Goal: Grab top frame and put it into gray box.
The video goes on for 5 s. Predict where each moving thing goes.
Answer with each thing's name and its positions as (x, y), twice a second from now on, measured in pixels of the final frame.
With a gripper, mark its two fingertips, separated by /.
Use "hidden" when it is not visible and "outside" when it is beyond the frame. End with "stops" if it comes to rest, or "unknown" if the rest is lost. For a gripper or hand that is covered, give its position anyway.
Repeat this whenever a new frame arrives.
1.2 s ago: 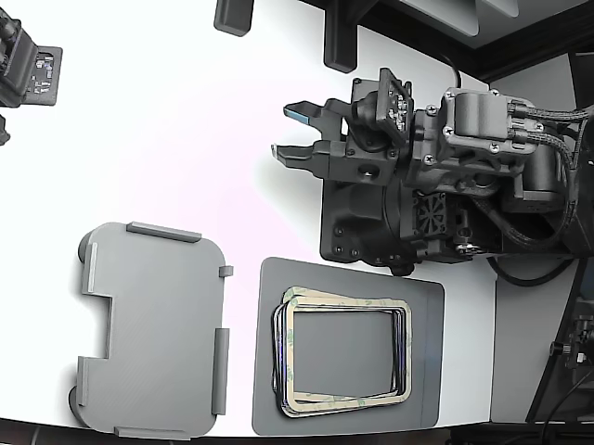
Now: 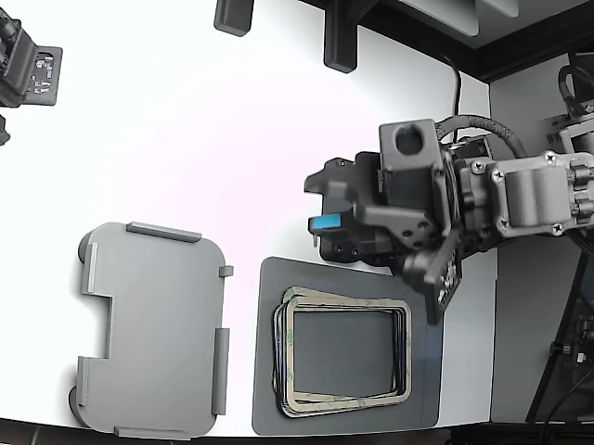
beige rectangular frame: (350, 352) (350, 352) (350, 352) (350, 352) (350, 352) (350, 352) (350, 352) (351, 352) (351, 351) (357, 349) (366, 362)
black robot gripper: (305, 184)/(310, 226) (342, 308)/(354, 299) (374, 372)/(373, 336) (388, 401)/(384, 366) (388, 409)/(385, 377) (384, 414)/(383, 384) (381, 411)/(380, 386) (377, 408)/(376, 388) (373, 405)/(373, 390) (378, 405)/(378, 394) (386, 420)/(386, 410)

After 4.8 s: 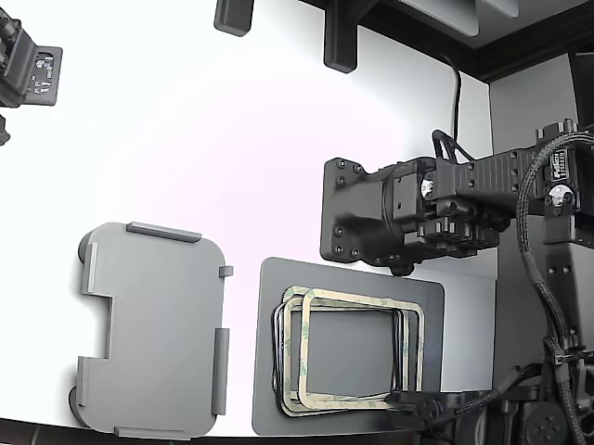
beige rectangular frame: (363, 351) (371, 379) (345, 438) (246, 393) (203, 367) (164, 342) (161, 337) (160, 334) (157, 333) stops
black robot gripper: (385, 409)/(385, 398) (386, 437)/(387, 428) (326, 384)/(330, 398) (281, 319)/(278, 330) (249, 307)/(246, 317) (220, 295)/(218, 304) (215, 290)/(213, 299) (214, 286)/(213, 296) (212, 286)/(210, 298) (211, 285)/(208, 300) (206, 254)/(193, 276)

